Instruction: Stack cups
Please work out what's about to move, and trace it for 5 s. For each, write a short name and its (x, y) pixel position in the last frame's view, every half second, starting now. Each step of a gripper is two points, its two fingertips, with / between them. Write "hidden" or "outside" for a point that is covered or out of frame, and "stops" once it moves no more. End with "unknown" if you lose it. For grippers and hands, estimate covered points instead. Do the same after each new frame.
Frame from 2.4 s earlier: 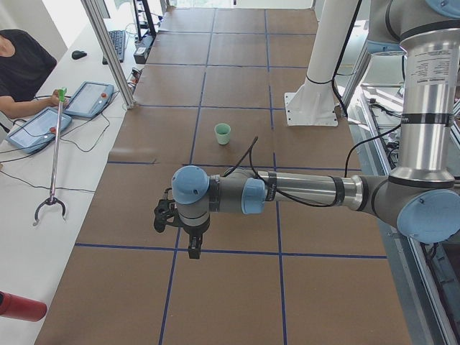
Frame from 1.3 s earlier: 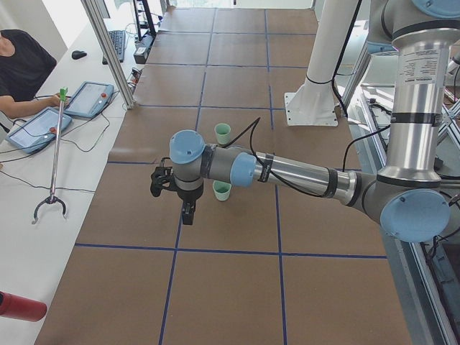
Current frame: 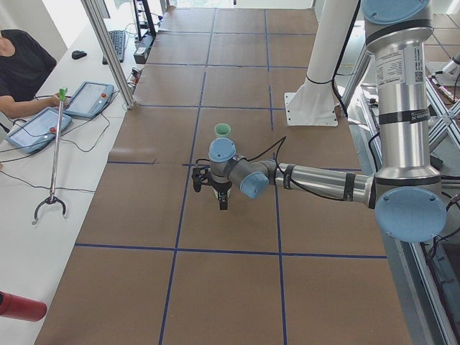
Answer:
light green cup: (222, 190) (222, 190) (222, 190) (222, 190) (221, 185) (218, 163) (211, 140) (217, 120) (219, 120) (221, 125) (221, 126)
robot's left gripper: (222, 208)/(221, 188) (223, 205)/(222, 186) (223, 206)/(223, 187) (223, 203)/(223, 192) (225, 192)/(225, 191) (220, 170)/(220, 170) (213, 142)/(213, 141) (220, 123)/(220, 123) (224, 124)/(224, 123) (224, 126)/(224, 126) (223, 129)/(223, 128)

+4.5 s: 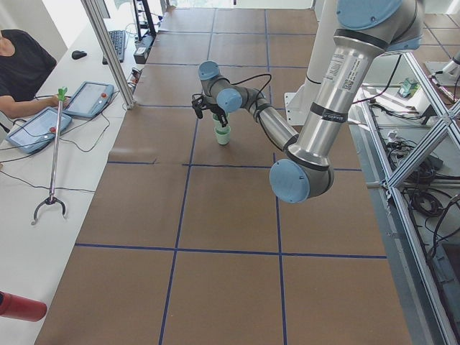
robot's left gripper: (224, 127)/(224, 126) (223, 129)/(223, 128) (224, 129)/(224, 128) (225, 131)/(221, 119) (208, 130)/(205, 114) (186, 147)/(188, 129) (181, 201)/(189, 180) (193, 245)/(199, 220) (200, 256)/(205, 230) stops

